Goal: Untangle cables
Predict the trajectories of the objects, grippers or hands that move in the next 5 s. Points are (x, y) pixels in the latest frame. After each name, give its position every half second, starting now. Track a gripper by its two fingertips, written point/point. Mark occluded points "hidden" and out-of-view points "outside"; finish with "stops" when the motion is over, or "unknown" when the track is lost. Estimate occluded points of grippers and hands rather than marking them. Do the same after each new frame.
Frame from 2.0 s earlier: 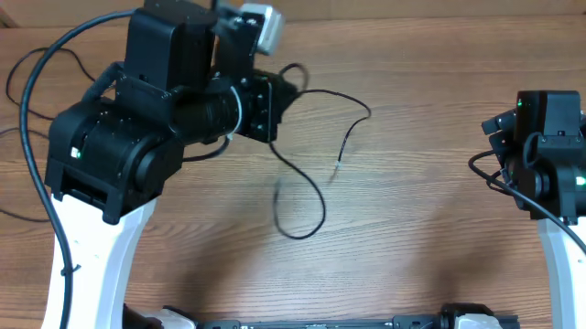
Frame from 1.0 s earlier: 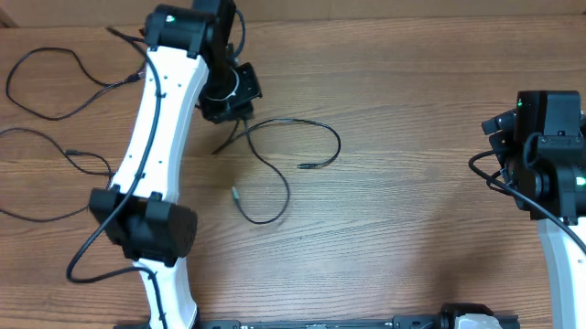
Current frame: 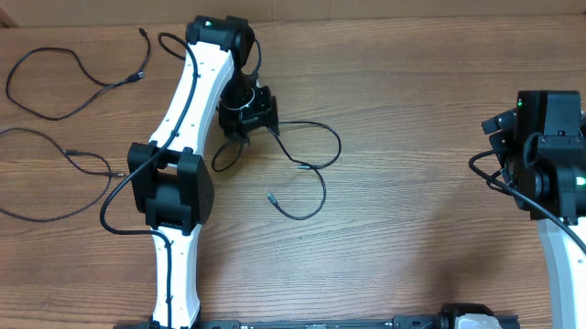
black cable with silver plugs: (284, 161) (288, 165) (293, 170) (293, 170) (293, 170) (293, 171) (297, 182) (263, 180) (193, 169) (143, 184) (109, 188)
robot's left gripper: (252, 143)/(280, 134) (265, 127)/(293, 116) (191, 153)/(228, 138) (173, 152)/(218, 130) (209, 195)/(239, 167) (221, 193)/(240, 170) (230, 188)/(231, 188) (196, 152)/(196, 152) (113, 143)/(113, 143) (71, 182)/(71, 182) (25, 186)/(25, 185)

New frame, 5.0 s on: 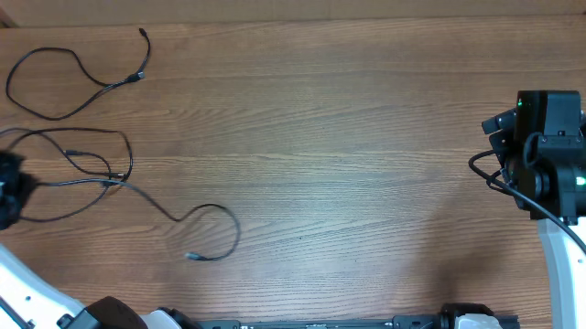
black cable with silver plugs: (110, 186) (95, 205) (85, 216) (79, 221) (73, 225) (73, 225) (73, 225) (73, 225) (71, 224) (71, 231) (71, 247)
robot's left gripper: (34, 183)/(34, 182) outside outside outside (10, 199)/(27, 166) (42, 197)/(62, 163) (43, 199)/(57, 162) (55, 193)/(57, 174) (54, 181)/(54, 181) (72, 192)/(72, 192) (40, 237)/(40, 237)

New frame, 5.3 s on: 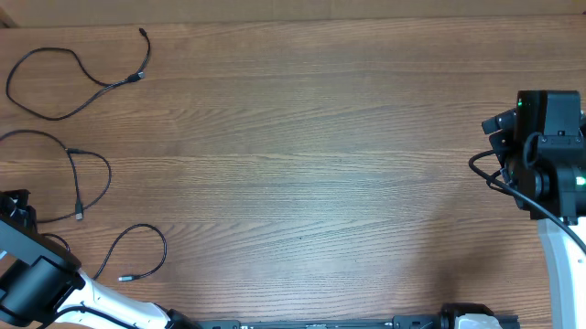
robot's left gripper: (34, 237)/(34, 237) (50, 237)/(50, 237) (55, 249)/(65, 224) (85, 179)/(100, 149) (165, 157)/(202, 144) (174, 228)/(233, 225) (175, 232)/(233, 228) (209, 166)/(263, 178) (164, 206)/(216, 213) (165, 195)/(215, 201) (160, 185)/(211, 190)

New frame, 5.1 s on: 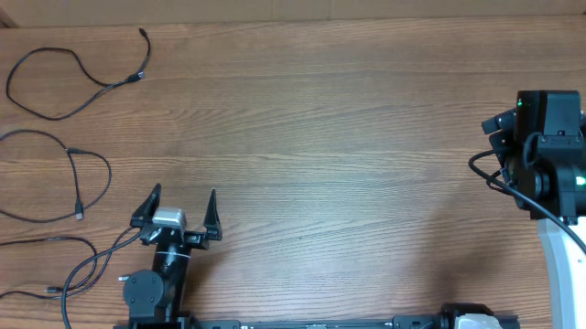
robot's right gripper: (506, 127)/(529, 178) (506, 127)/(529, 178) (506, 127)/(529, 178) (506, 127)/(529, 178) (506, 127)/(529, 178) (503, 103)/(536, 144) (460, 173)/(512, 179) (432, 179)/(482, 176) (414, 188)/(462, 179) stops

